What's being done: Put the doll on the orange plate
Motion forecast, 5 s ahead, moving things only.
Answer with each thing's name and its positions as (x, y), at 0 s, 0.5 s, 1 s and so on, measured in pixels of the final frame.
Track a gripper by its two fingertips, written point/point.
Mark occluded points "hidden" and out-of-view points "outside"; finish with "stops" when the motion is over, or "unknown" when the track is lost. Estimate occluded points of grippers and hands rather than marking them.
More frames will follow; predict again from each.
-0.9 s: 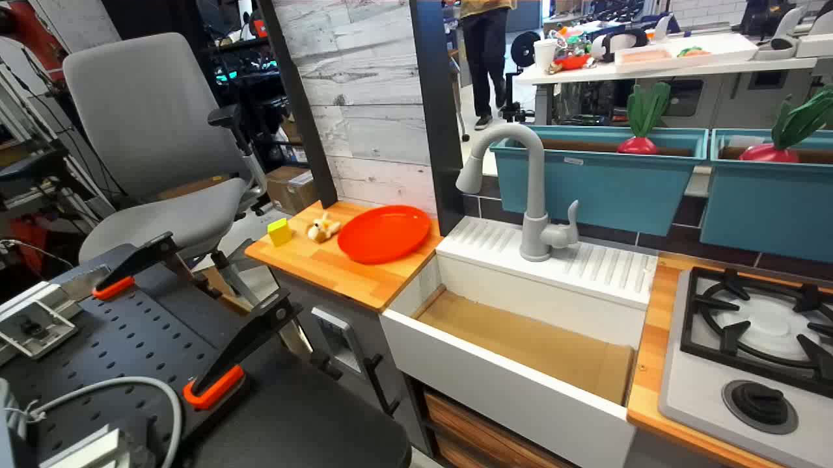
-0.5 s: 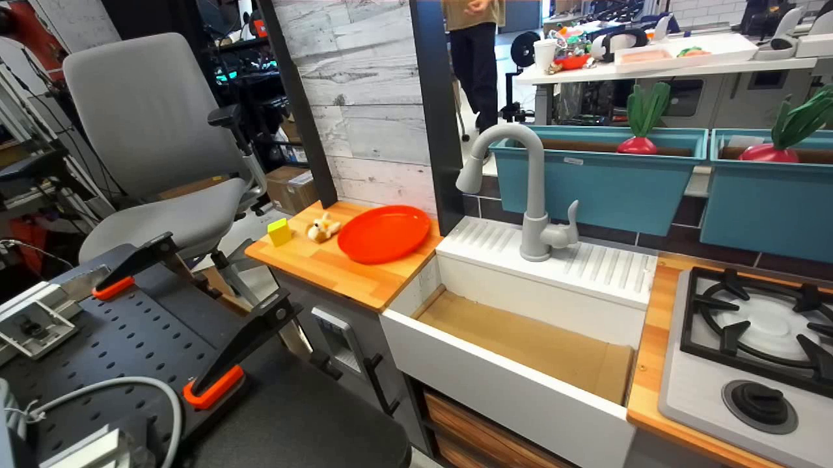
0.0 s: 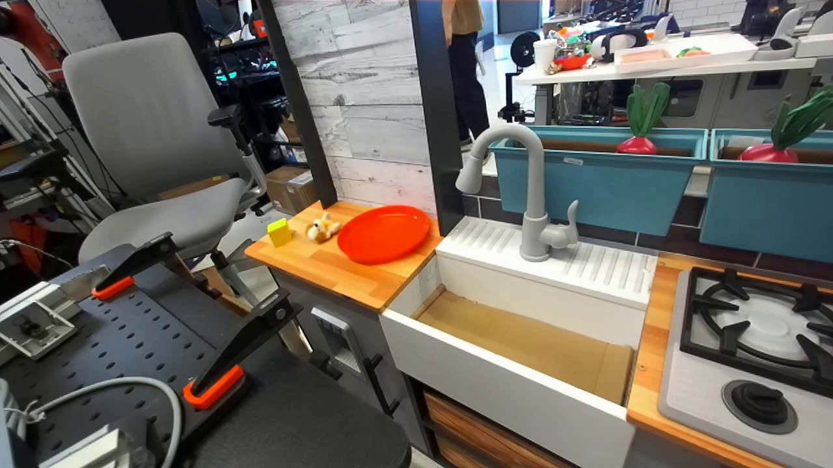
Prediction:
small tan plush doll: (321, 230) (321, 230) (321, 230) (321, 230) (321, 230) (321, 229) (320, 228) (319, 226) (304, 209) (313, 185) (349, 189)
gripper: outside (157, 124)/(117, 111) (168, 123)/(129, 110) (254, 147)/(223, 132) (290, 197)/(264, 181) (314, 218)/(292, 199) (321, 234)/(302, 218) (324, 235)/(316, 228) (307, 226)/(304, 223) (312, 196)/(309, 193) (349, 199)/(345, 195)

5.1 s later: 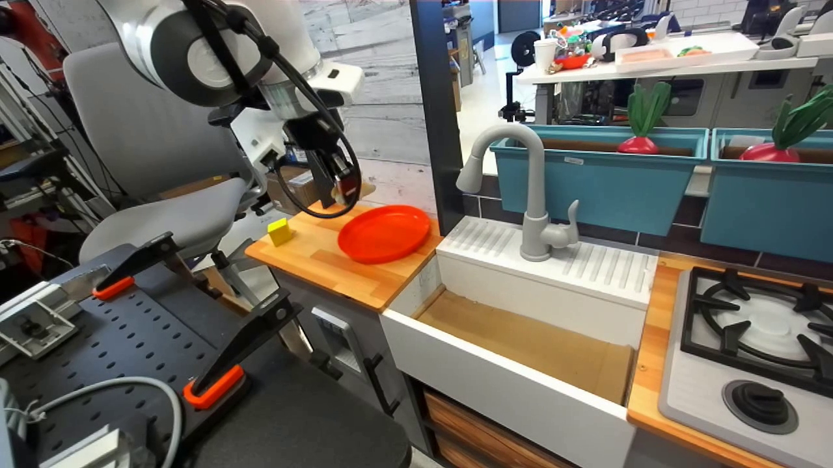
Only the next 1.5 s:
small tan plush doll: (354, 190) (367, 215) (379, 223) (388, 228)
gripper: (352, 201)/(349, 198) (367, 225)/(364, 222) (379, 231)/(376, 227) (386, 237)/(382, 232)

